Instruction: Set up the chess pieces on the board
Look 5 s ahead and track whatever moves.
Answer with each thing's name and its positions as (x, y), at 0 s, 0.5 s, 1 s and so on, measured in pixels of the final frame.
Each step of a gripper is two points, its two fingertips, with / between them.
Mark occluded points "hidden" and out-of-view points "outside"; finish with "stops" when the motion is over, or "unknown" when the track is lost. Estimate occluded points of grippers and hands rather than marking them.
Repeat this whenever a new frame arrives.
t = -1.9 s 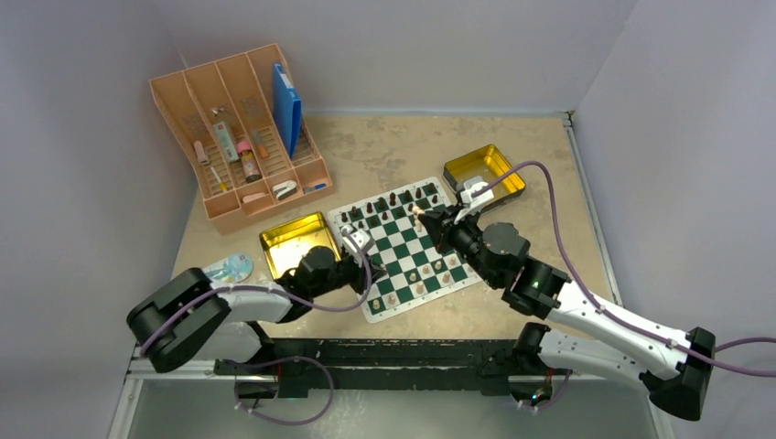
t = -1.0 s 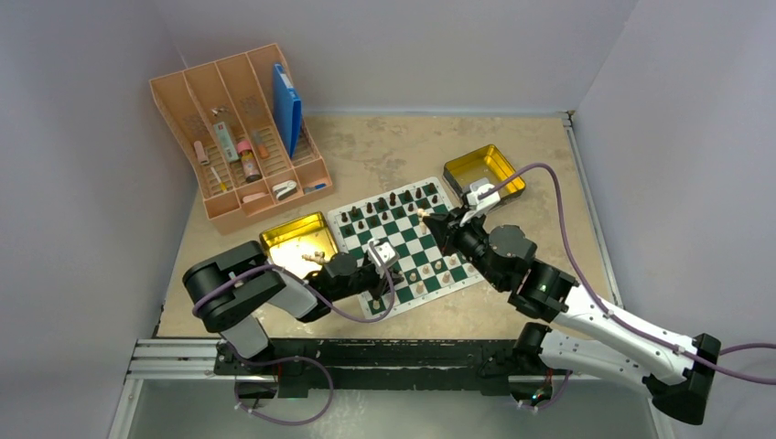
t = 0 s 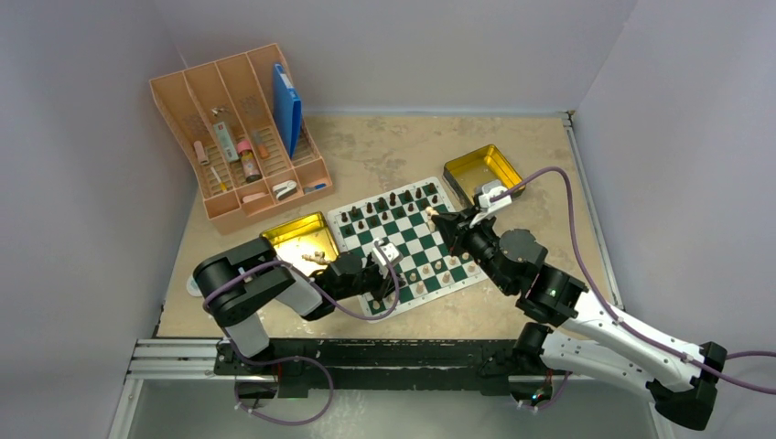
light wooden chess piece: (432, 212) (432, 213) (432, 213) (427, 216) (413, 216) (401, 204) (394, 201) (395, 207) (396, 210) (418, 217) (437, 226)
light wooden pawn: (430, 223) (430, 224) (430, 224) (426, 227) (414, 228) (403, 215) (397, 211) (396, 217) (398, 218) (387, 228) (375, 239)
robot's left gripper: (403, 277)/(405, 281) (402, 277)/(405, 282) (402, 275)/(406, 281) (402, 271)/(406, 277) (401, 237)/(407, 243) (391, 236)/(400, 245) (393, 225)/(404, 239) (395, 210)/(407, 225) (403, 216)/(406, 221) (395, 236)/(397, 238) (378, 243)/(380, 245)
robot's right gripper: (435, 214)/(437, 213) (436, 214)/(437, 213) (436, 215)/(437, 214) (435, 216)/(436, 215) (416, 217)/(418, 217) (406, 201)/(407, 201) (404, 203)/(405, 203) (405, 209)/(406, 209) (406, 211)/(407, 211) (425, 211)/(427, 211) (443, 226)/(445, 226)

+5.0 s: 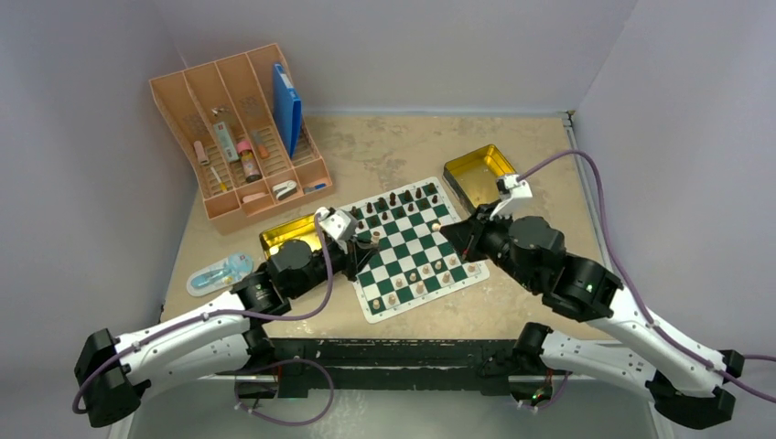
light wooden pawn: (375, 239) (351, 240) (340, 243) (337, 243) stops
robot's left gripper: (378, 243)/(380, 245) (353, 245)/(355, 247) (342, 248)/(344, 250) (339, 248)/(341, 250) stops
robot's right gripper: (443, 227)/(445, 227) (437, 262)/(439, 262) (433, 274)/(434, 273) (432, 278)/(434, 278) (431, 278)/(433, 278) (431, 279)/(433, 279) (431, 273)/(433, 273) (414, 267)/(416, 267) (407, 283)/(408, 283) stops

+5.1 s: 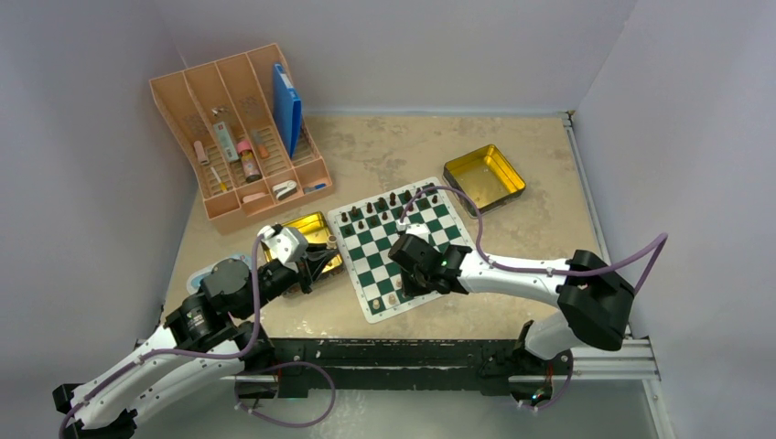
light wooden pawn: (332, 239) (336, 241) (345, 246) (363, 257) (374, 261) (382, 267) (376, 273) (376, 282) (377, 291) stops
robot's left gripper: (336, 245)/(338, 247) (338, 245)/(340, 247) (349, 253)/(351, 254) (370, 271)/(371, 272) (378, 270)/(380, 271) (382, 274)/(384, 276) (376, 284)/(378, 285) (371, 295)/(372, 297) (376, 304)/(378, 306) stops
robot's right gripper: (405, 289)/(407, 288) (404, 289)/(410, 287) (391, 266)/(401, 264) (374, 225)/(384, 217) (360, 240)/(368, 230) (378, 252)/(385, 242) (385, 256)/(393, 243) (384, 277)/(387, 254) (383, 294)/(380, 270) (380, 300)/(375, 278) (381, 290)/(380, 287)

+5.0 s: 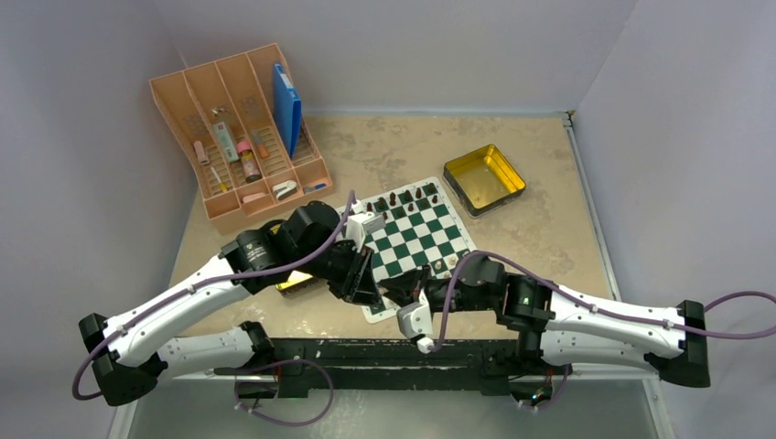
light wooden pawn: (383, 291) (375, 268) (368, 250) (368, 254) (370, 253) (371, 252) (376, 251) (382, 252) hidden hidden hidden
robot's left gripper: (379, 300)/(382, 303) (339, 256)/(347, 263) (354, 241)/(364, 246) (363, 239)/(370, 242) (358, 242)/(368, 246) (361, 244)/(365, 246) (370, 244)/(372, 245) (391, 245)/(393, 246) (425, 254)/(427, 255) (451, 258)/(453, 259) (462, 260)/(463, 261)
robot's right gripper: (380, 288)/(380, 286) (375, 256)/(376, 253) (364, 255)/(365, 252) (363, 255)/(364, 253) (365, 255)/(366, 252) (365, 254)/(366, 251) (367, 268)/(387, 234) (423, 216)/(447, 199) (464, 199)/(485, 191) (493, 201)/(510, 193) (516, 200)/(527, 193)

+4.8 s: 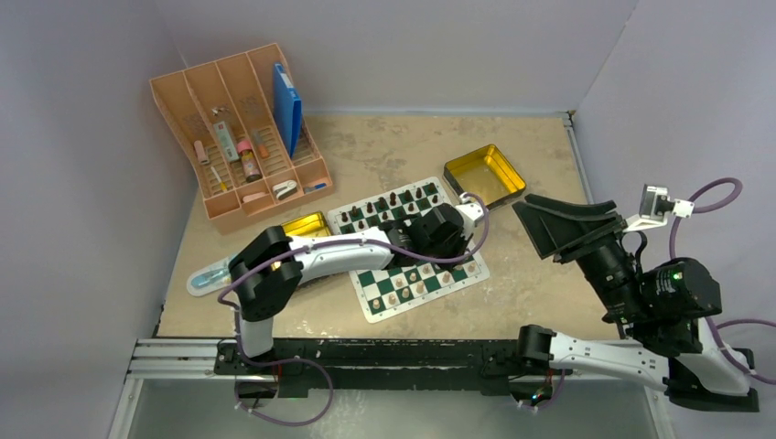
robot's left gripper: (461, 259)/(462, 260) (460, 264)/(461, 265) (462, 270)/(464, 271) (462, 268)/(463, 269) (462, 268)/(464, 270) (458, 267)/(465, 275) (459, 258)/(467, 268) (404, 198)/(416, 203) (325, 233)/(336, 228) (291, 247)/(296, 240) (293, 253)/(298, 245)
robot's right gripper: (515, 199)/(526, 192) (524, 201)/(532, 193) (521, 205)/(529, 196) (532, 206)/(538, 196) (534, 205)/(540, 196) (531, 204)/(538, 196) (507, 208)/(522, 200) (483, 216)/(506, 208) (437, 232)/(468, 222) (404, 242)/(438, 228) (397, 243)/(430, 228)

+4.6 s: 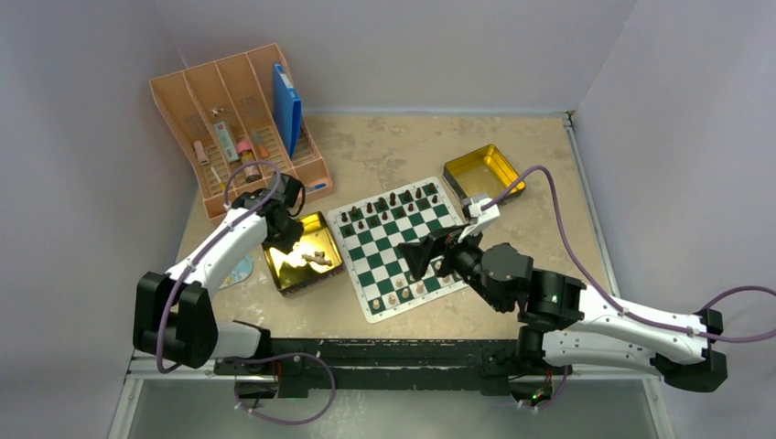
tall light wooden chess piece: (314, 258) (314, 258) (314, 257) (313, 246) (316, 213) (327, 216) (338, 222) (342, 227) (345, 230) (354, 241) hidden
robot's left gripper: (290, 248)/(295, 241) (296, 254)/(301, 245) (302, 256)/(306, 250) (299, 242)/(302, 237) (302, 197)/(306, 193) (320, 202)/(323, 198) (328, 210)/(330, 205) (332, 216)/(334, 211) (333, 215)/(335, 210) (300, 208)/(303, 204) (264, 207)/(270, 206)
robot's right gripper: (400, 243)/(434, 229) (397, 243)/(430, 227) (398, 243)/(431, 227) (398, 246)/(429, 230) (396, 251)/(424, 235) (369, 243)/(396, 219) (350, 241)/(356, 229) (345, 239)/(351, 228) (347, 234)/(347, 233) (353, 238)/(353, 238) (366, 270)/(367, 270)

